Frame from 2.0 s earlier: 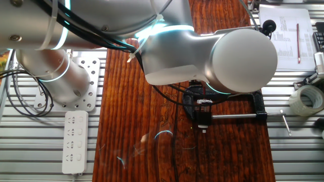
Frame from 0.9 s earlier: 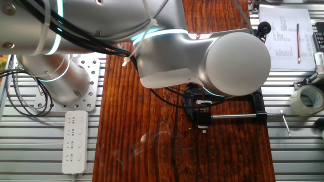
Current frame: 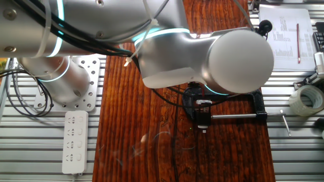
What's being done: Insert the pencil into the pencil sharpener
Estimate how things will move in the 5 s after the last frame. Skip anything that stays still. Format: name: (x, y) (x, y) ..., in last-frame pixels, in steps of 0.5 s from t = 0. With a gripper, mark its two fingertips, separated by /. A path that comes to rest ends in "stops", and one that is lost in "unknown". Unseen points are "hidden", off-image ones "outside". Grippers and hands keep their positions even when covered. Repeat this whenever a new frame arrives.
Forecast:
gripper: (202, 80)/(203, 80) (201, 80)/(207, 79) (206, 76)/(211, 75) (205, 75)/(211, 75) (207, 75)/(208, 75) (208, 76)/(210, 76) (203, 76)/(208, 76) (198, 77)/(204, 77) stops

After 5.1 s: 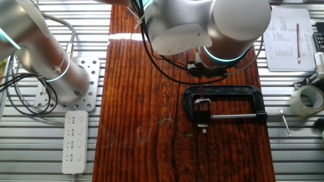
gripper: (199, 76)/(204, 76) (199, 75)/(205, 76) (201, 75)/(203, 75) (201, 75)/(203, 75) (201, 73)/(202, 73) (200, 74)/(201, 73) (199, 74)/(201, 74) (198, 75)/(200, 75) (198, 78)/(200, 78) (199, 80)/(200, 80) (198, 82)/(200, 81)

